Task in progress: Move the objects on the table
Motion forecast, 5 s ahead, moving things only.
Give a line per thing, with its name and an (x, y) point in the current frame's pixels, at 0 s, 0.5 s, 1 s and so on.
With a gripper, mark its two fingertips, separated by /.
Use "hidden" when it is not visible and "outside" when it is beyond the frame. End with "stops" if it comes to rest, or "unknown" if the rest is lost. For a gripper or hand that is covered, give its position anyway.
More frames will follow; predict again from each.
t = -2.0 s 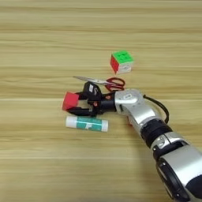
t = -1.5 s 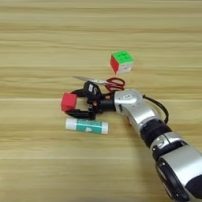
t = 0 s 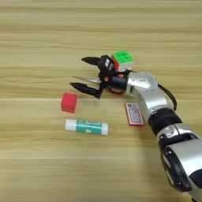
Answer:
red-handled scissors: (103, 83) (103, 83) (103, 83) (103, 83) (103, 83) (103, 83) (102, 84) (100, 85) (96, 85) (87, 86) (83, 93)
black two-finger gripper: (81, 59)/(70, 83) (102, 64)/(89, 84) (113, 70)/(100, 89) (116, 74)/(103, 91) (118, 75)/(104, 91) (120, 76)/(105, 91) (118, 77)/(105, 91) (114, 79)/(103, 91) (109, 80)/(100, 91) (101, 78)/(93, 92) (97, 83)/(89, 99)

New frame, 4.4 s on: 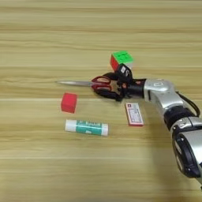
red-handled scissors: (88, 84) (83, 92) (82, 95) (81, 97) stops
Rubik's cube: (122, 62) (122, 62) (122, 62) (122, 62) (122, 62) (122, 62) (122, 62) (122, 62) (122, 62) (122, 62) (117, 58)
black two-finger gripper: (102, 76)/(94, 91) (97, 83)/(90, 99) (97, 81)/(87, 99) (98, 73)/(86, 94) (106, 45)/(90, 64) (115, 35)/(96, 50) (126, 38)/(104, 47) (128, 47)/(107, 55) (129, 56)/(111, 64) (128, 57)/(115, 65) (124, 54)/(111, 61)

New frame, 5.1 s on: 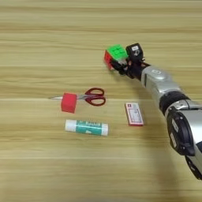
Rubik's cube: (116, 57) (106, 47) (101, 48) (103, 63) (104, 84) (108, 102) (108, 107) (110, 113) stops
black two-finger gripper: (123, 53)/(110, 61) (114, 42)/(102, 52) (110, 41)/(98, 55) (110, 54)/(101, 72) (110, 73)/(106, 93) (112, 90)/(111, 110) (111, 94)/(111, 115) (113, 100)/(113, 123) (114, 97)/(113, 125) (112, 83)/(113, 111) (127, 80)/(128, 106)

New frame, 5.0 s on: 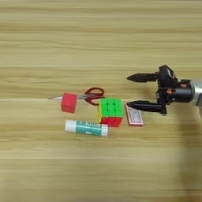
small red and white box: (134, 114) (134, 114) (134, 114) (134, 112) (134, 98) (136, 84) (141, 82) (141, 84) stops
black two-finger gripper: (127, 78)/(127, 104) (133, 99)/(133, 126) (129, 100)/(130, 126) (129, 100)/(129, 124) (132, 87)/(128, 108) (136, 76)/(128, 92) (145, 76)/(132, 87) (145, 74)/(129, 89) (141, 68)/(126, 84) (131, 56)/(119, 77) (121, 64)/(117, 91)

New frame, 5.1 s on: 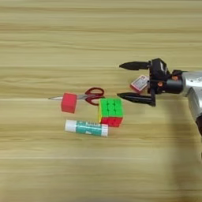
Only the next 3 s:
Rubik's cube: (111, 112) (111, 112) (111, 112) (109, 108) (112, 88) (115, 68) (117, 56)
black two-finger gripper: (119, 66)/(117, 94) (114, 89)/(119, 120) (111, 95)/(113, 122) (111, 96)/(112, 116) (117, 78)/(114, 95) (123, 61)/(115, 74) (126, 50)/(116, 62)

